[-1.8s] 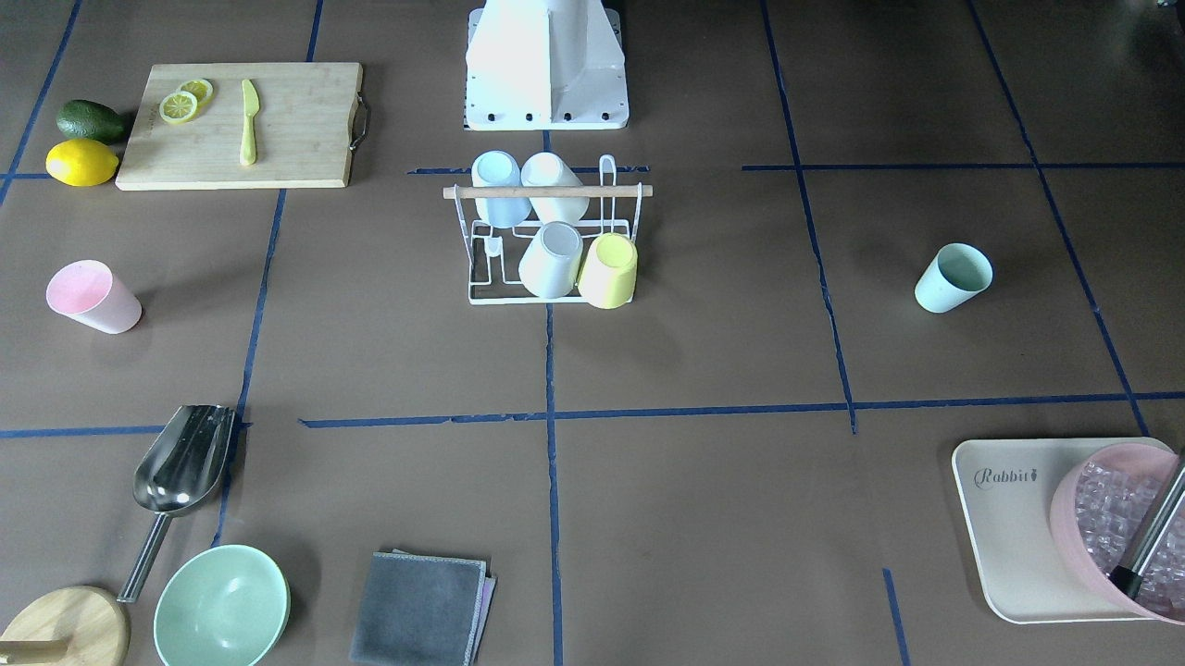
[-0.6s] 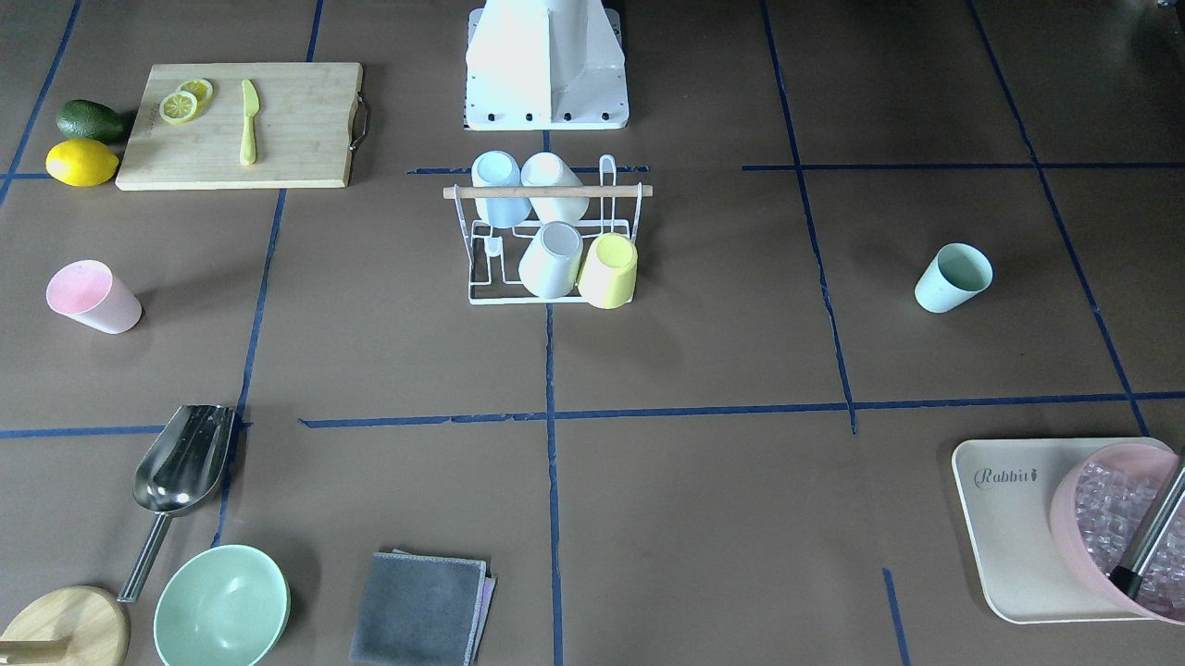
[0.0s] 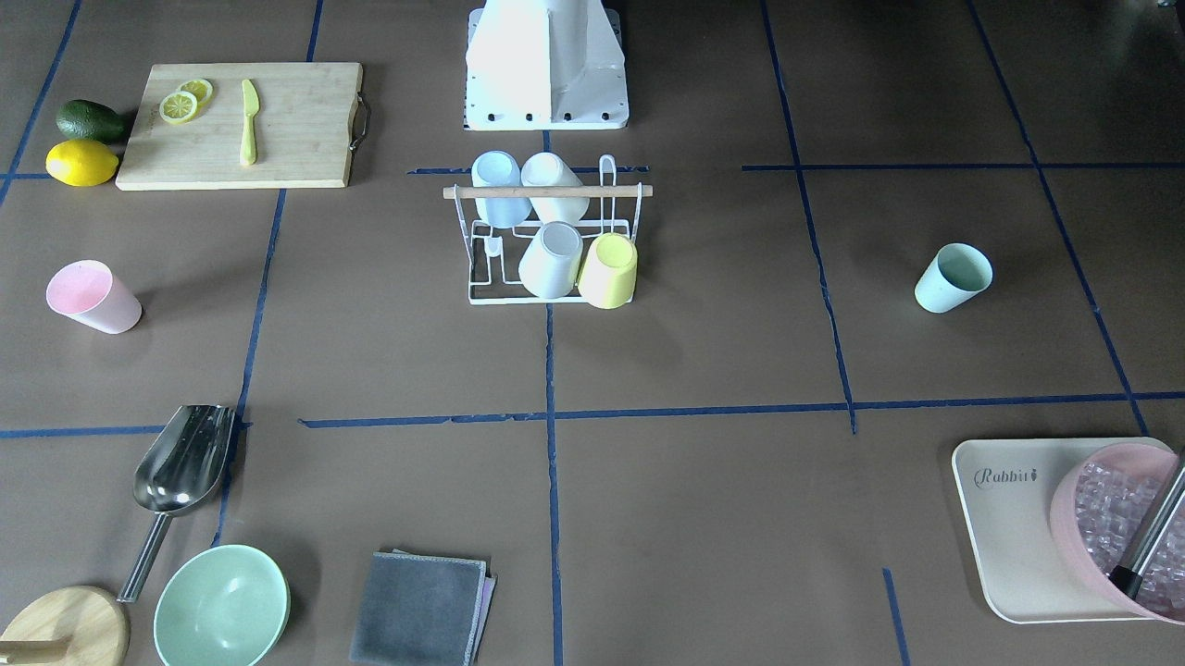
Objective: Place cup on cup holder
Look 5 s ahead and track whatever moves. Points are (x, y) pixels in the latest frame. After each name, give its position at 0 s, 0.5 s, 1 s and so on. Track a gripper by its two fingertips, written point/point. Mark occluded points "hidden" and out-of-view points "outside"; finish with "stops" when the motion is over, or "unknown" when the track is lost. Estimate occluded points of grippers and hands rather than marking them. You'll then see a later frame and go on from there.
robot's left gripper: outside (1179, 244)/(1092, 228) (1115, 277)/(1035, 261) (1064, 304)/(991, 290) (1001, 315)/(934, 300) (973, 319)/(912, 305) (975, 308)/(914, 297) (976, 291)/(915, 284) (976, 285)/(915, 280) (978, 283)/(917, 278) (955, 279)/(911, 276)
robot's right gripper: outside outside outside (28, 342)/outside (82, 325)/(7, 326) (99, 318)/(27, 320) (107, 308)/(39, 313) (129, 307)/(64, 313) (142, 303)/(78, 310) (150, 299)/(87, 307) (142, 299)/(96, 305)

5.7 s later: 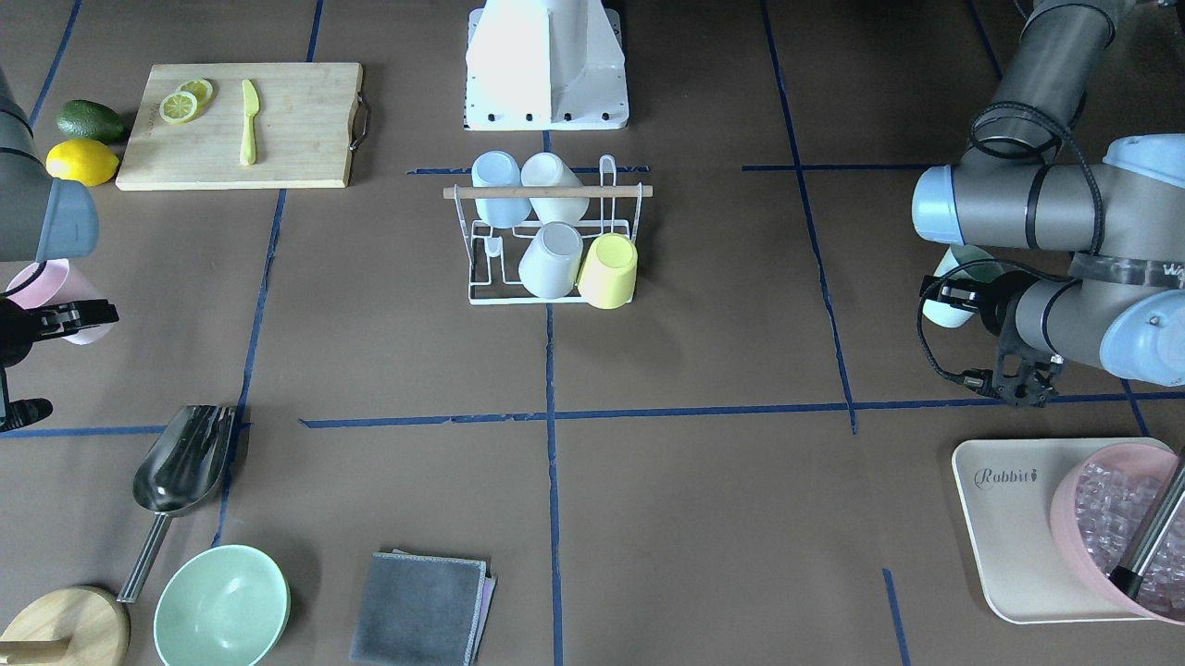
pink cup: (61, 302) (74, 329) (86, 356) (101, 368) (123, 370) (214, 323) (304, 276) (378, 252) (439, 247) (474, 246) (506, 246)
mint green cup: (961, 287) (918, 312) (875, 336) (812, 329) (745, 306) (699, 216) (654, 125) (623, 94) (604, 109) (603, 125) (604, 141)
robot's left gripper: (965, 304)/(921, 292) (927, 331)/(881, 306) (885, 368)/(846, 326) (824, 369)/(790, 318) (727, 349)/(701, 298) (595, 270)/(574, 226) (616, 148)/(595, 111) (613, 103)/(594, 65) (592, 131)/(572, 94) (590, 153)/(570, 117) (594, 165)/(574, 129)
robot's right gripper: (113, 314)/(62, 330) (119, 314)/(75, 350) (129, 335)/(94, 384) (142, 358)/(115, 414) (166, 356)/(135, 412) (211, 317)/(179, 374) (346, 259)/(319, 314) (419, 207)/(395, 268) (475, 213)/(450, 267) (530, 217)/(506, 258) (544, 222)/(521, 260)

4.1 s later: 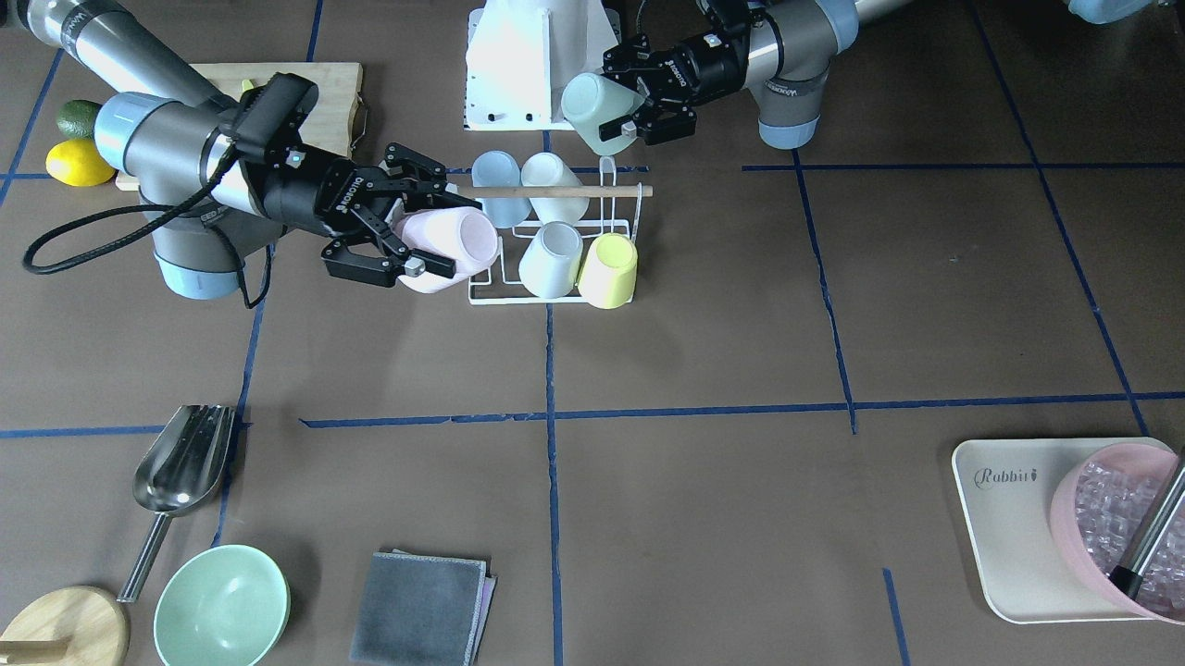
pink cup: (446, 246) (478, 246) (509, 246) (517, 242) (516, 235) (509, 234) (501, 253) (494, 266) stops
mint green cup: (602, 111) (603, 127) (604, 142) (609, 169) (611, 181) stops
robot's left gripper: (592, 134)/(572, 97) (591, 155)/(570, 119) (595, 166)/(575, 130) (600, 168)/(578, 132) (613, 171)/(583, 120) (643, 164)/(603, 111) (716, 159)/(659, 112) (788, 175)/(720, 138) (908, 240)/(833, 208) (1038, 250)/(953, 224) (1162, 232)/(1078, 224)
robot's right gripper: (484, 216)/(459, 268) (533, 217)/(509, 256) (545, 223)/(523, 261) (553, 220)/(533, 258) (549, 211)/(530, 248) (536, 203)/(518, 240) (529, 192)/(505, 243) (521, 212)/(490, 264) (519, 279)/(485, 337) (468, 346)/(422, 407) (395, 382)/(337, 440)

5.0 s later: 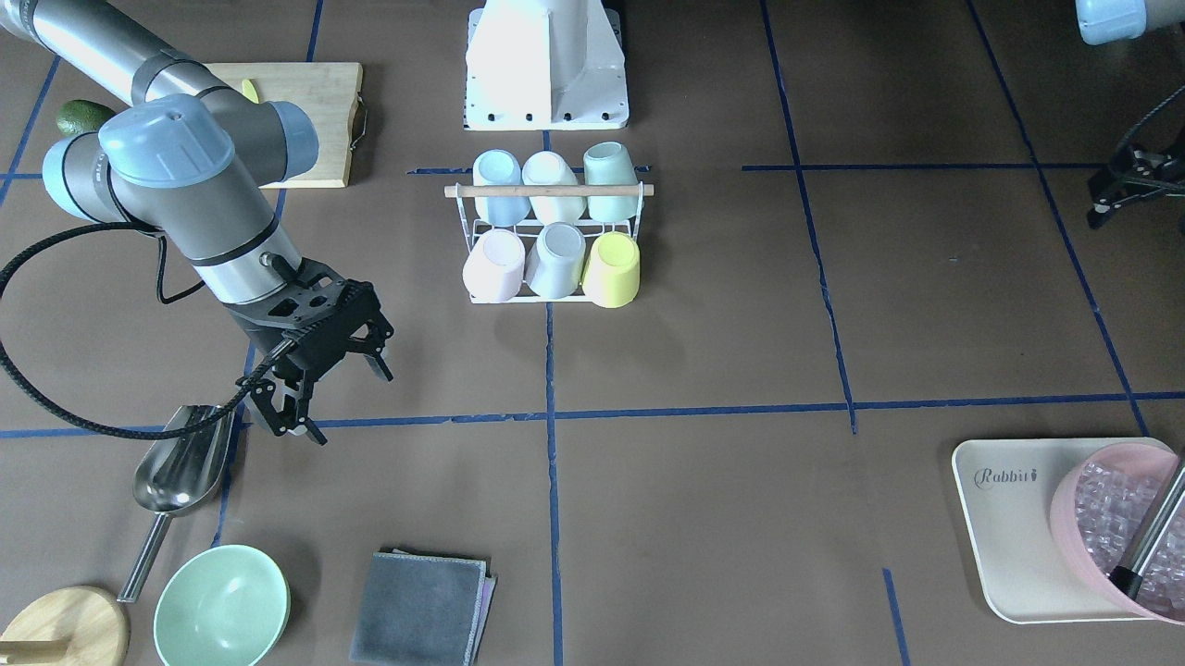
robot's left gripper: (1172, 231)/(1088, 224) outside outside outside outside stops
robot's right gripper: (389, 381)/(330, 440) (346, 368)/(287, 424) (250, 386)/(176, 436) (101, 399)/(6, 437) outside outside outside stops

